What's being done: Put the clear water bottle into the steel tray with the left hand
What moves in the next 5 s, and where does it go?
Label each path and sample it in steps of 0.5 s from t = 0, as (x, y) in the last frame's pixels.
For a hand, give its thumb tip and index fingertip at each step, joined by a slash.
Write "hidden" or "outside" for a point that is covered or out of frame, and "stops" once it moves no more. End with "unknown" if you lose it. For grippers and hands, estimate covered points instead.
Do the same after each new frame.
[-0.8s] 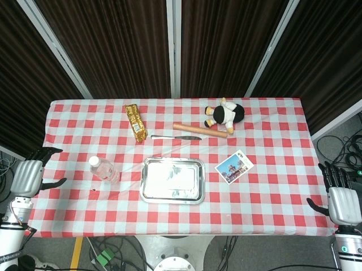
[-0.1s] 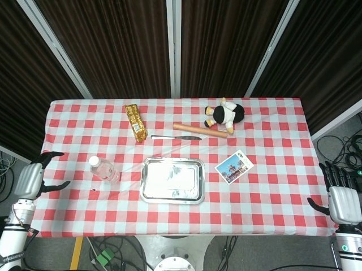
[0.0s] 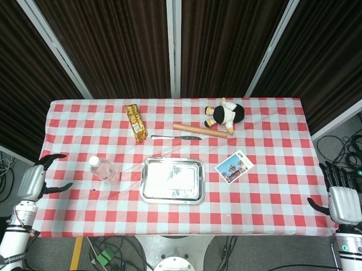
clear water bottle: (105, 170) (105, 170) (105, 170) (106, 169) (105, 168) (104, 157) (105, 142) (104, 143) (121, 145) (102, 134) (106, 134)
left robot hand: (72, 183)/(67, 156) (86, 183)/(74, 150) (103, 184)/(93, 150) (113, 181)/(107, 149) (116, 173)/(113, 156) (116, 161)/(112, 148) (118, 147)/(115, 132) (117, 148)/(114, 135) (133, 150)/(130, 136) (115, 137)/(111, 126) (119, 138)/(115, 125)

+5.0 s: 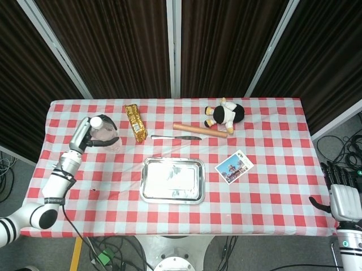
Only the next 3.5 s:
clear water bottle: (106, 134) (135, 152) (154, 168) (157, 178) stops
left robot hand: (119, 138)/(115, 125) (146, 156)/(144, 143) (165, 172)/(163, 158) (168, 181)/(166, 166) (167, 183)/(167, 165) (168, 180)/(168, 150) (153, 150)/(149, 116) (100, 142)/(99, 113)

